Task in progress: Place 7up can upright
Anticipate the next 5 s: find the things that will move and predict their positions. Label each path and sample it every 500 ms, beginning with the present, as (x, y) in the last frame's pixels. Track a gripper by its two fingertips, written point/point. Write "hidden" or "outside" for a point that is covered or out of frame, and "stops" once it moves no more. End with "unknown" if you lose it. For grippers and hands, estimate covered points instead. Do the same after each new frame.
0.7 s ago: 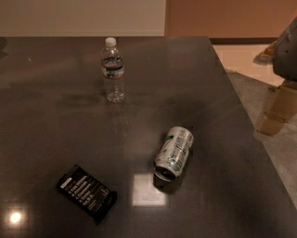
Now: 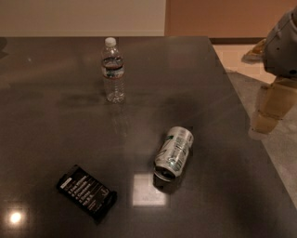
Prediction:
silver and green 7up can: (174, 153) (174, 153) (174, 153) (174, 153) (174, 153) (174, 153) (174, 153) (174, 153) (174, 151) (173, 144) (170, 132)
robot gripper: (241, 60)/(253, 139) (206, 67)/(237, 143) (181, 83)/(226, 154) (161, 103)/(219, 169) (147, 122)/(213, 181) (138, 136)/(208, 189) (136, 143)/(206, 191) (149, 151)/(192, 177) (155, 150)/(187, 169) (156, 139)/(185, 162) (153, 123)/(179, 151)

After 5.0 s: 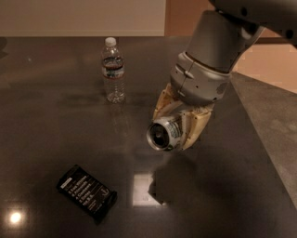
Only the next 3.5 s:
robot gripper: (153, 123)/(179, 151) (155, 121)/(176, 151) (157, 119)/(173, 151) (159, 118)/(170, 148) (160, 118)/(167, 145) (162, 117)/(165, 143) stops

